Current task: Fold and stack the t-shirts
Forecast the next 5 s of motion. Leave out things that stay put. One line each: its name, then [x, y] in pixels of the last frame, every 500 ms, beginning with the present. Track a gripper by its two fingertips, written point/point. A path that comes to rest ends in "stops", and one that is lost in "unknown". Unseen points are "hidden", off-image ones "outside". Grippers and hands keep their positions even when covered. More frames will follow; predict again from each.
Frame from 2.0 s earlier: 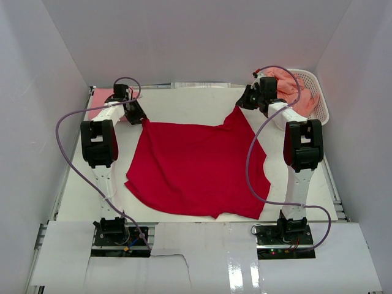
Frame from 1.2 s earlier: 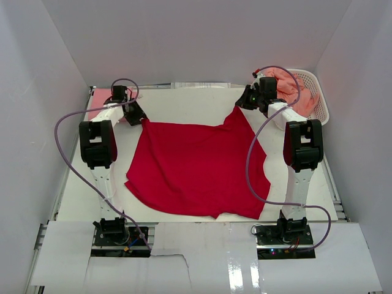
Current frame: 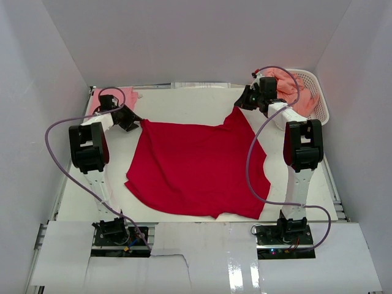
red t-shirt: [200, 167] [200, 167] [200, 167] [200, 167] [200, 167] [200, 167] [200, 165] [197, 163] [194, 162] [193, 161] [193, 157]
robot's left gripper: [137, 126]/[142, 120] [136, 124]/[141, 118] [138, 123]/[143, 118] [139, 122]/[143, 120] [140, 122]/[147, 119] [145, 119]/[145, 119] [136, 125]/[136, 125] [117, 118]/[117, 118] [120, 117]/[120, 117] [121, 120]/[121, 120] [130, 105]/[130, 105]
robot's right gripper: [236, 104]/[236, 104] [236, 104]/[236, 104] [235, 104]/[235, 104] [235, 104]/[235, 104] [237, 102]/[237, 102] [237, 100]/[237, 100] [239, 101]/[239, 101] [237, 98]/[237, 98] [215, 101]/[215, 101] [221, 102]/[221, 102] [237, 89]/[237, 89]

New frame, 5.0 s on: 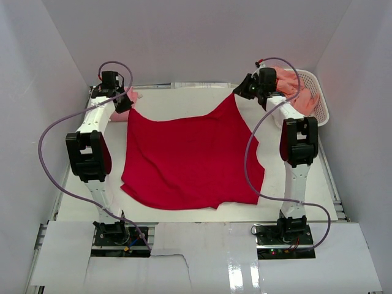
red t-shirt: [193, 157] [196, 150] [199, 142] [199, 142] [200, 145] [199, 148] stops
robot's left gripper: [129, 108]/[129, 108] [132, 100]/[132, 100] [133, 99]/[133, 99] [132, 101]/[132, 101] [133, 107]/[133, 107] [133, 111]/[133, 111] [133, 117]/[133, 117] [130, 125]/[132, 124] [121, 135]/[136, 125] [133, 110]/[146, 101] [141, 118]/[153, 110]
robot's right gripper: [235, 91]/[235, 91] [255, 76]/[255, 76] [253, 89]/[253, 89] [255, 89]/[255, 89] [256, 95]/[256, 95] [257, 108]/[257, 108] [254, 123]/[254, 123] [253, 142]/[260, 146] [256, 123]/[266, 127] [255, 122]/[262, 124] [258, 121]/[265, 124]

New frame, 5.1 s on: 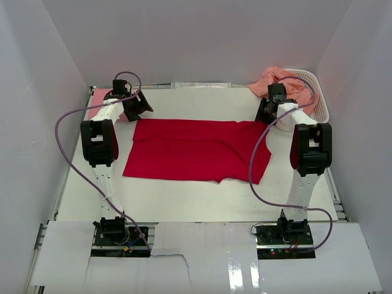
red t-shirt: [198, 150] [198, 150] [199, 150] [199, 149] [198, 147] [196, 141] [194, 137] stops
robot's left gripper: [141, 118]/[153, 110] [142, 117]/[152, 110] [136, 119]/[148, 112] [134, 115]/[145, 109] [144, 123]/[150, 120] [142, 120]/[147, 118] [136, 117]/[145, 111] [156, 93]/[169, 88] [194, 126]/[206, 124] [206, 137]/[217, 136] [221, 143]/[232, 142]
robot's right gripper: [258, 121]/[265, 124] [260, 125]/[261, 125] [260, 121]/[260, 121] [259, 122]/[259, 122] [258, 120]/[258, 120] [255, 114]/[255, 114] [245, 104]/[252, 107] [250, 94]/[262, 98] [248, 150]/[259, 154] [244, 157]/[254, 162] [247, 155]/[258, 159]

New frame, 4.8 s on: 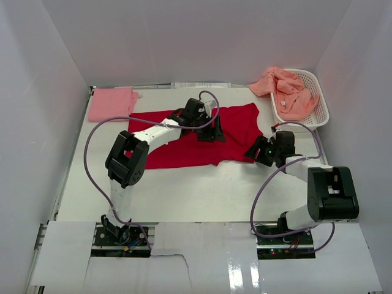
red t-shirt: [194, 137] [194, 137] [194, 137] [194, 137] [194, 137] [194, 137] [193, 137] [192, 137] [183, 134] stops
robot's left gripper: [215, 141]/[226, 140] [225, 145]/[236, 144] [223, 146]/[234, 146] [221, 141]/[233, 142] [195, 139]/[208, 137] [180, 131]/[198, 127] [177, 132]/[194, 127] [176, 134]/[193, 129] [175, 135]/[193, 131] [176, 137]/[193, 132] [174, 134]/[191, 129]
robot's right gripper: [245, 154]/[255, 159] [244, 151]/[253, 156] [239, 156]/[245, 160] [238, 132]/[239, 133] [240, 157]/[247, 161] [242, 163]/[249, 168] [239, 154]/[245, 158] [240, 154]/[240, 154] [223, 116]/[227, 120] [229, 117]/[239, 122] [238, 139]/[245, 141]

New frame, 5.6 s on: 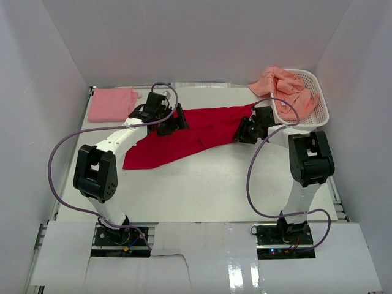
red t-shirt: [183, 133] [184, 133] [189, 135] [196, 139] [199, 142] [201, 145] stops
robot's left gripper: [172, 132]/[189, 127] [172, 133]/[188, 128] [172, 136]/[188, 130] [171, 137]/[188, 132] [172, 138]/[188, 133] [173, 139]/[189, 134] [184, 120]/[200, 116] [203, 115]/[217, 111] [212, 124]/[222, 117] [220, 119]/[227, 111] [219, 123]/[226, 116]
robot's right gripper: [233, 138]/[240, 141] [235, 140]/[235, 140] [240, 147]/[240, 147] [244, 175]/[244, 175] [250, 182]/[250, 182] [250, 192]/[262, 196] [248, 155]/[260, 159] [237, 145]/[245, 150] [235, 141]/[244, 146] [238, 143]/[247, 148] [240, 146]/[249, 151]

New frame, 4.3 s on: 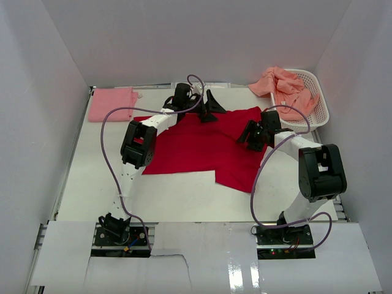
robot's left gripper: [219, 120]/[226, 112] [220, 122]/[226, 114] [216, 127]/[224, 120] [215, 128]/[224, 121] [215, 128]/[224, 121] [215, 128]/[224, 121] [215, 128]/[223, 121] [213, 128]/[220, 120] stops
robot's right gripper: [237, 142]/[246, 147] [240, 146]/[249, 151] [242, 147]/[247, 150] [242, 143]/[247, 146] [245, 142]/[245, 143] [240, 117]/[240, 117] [237, 111]/[241, 114] [234, 114]/[238, 117] [224, 122]/[228, 125] [223, 126]/[227, 129] [225, 128]/[229, 131]

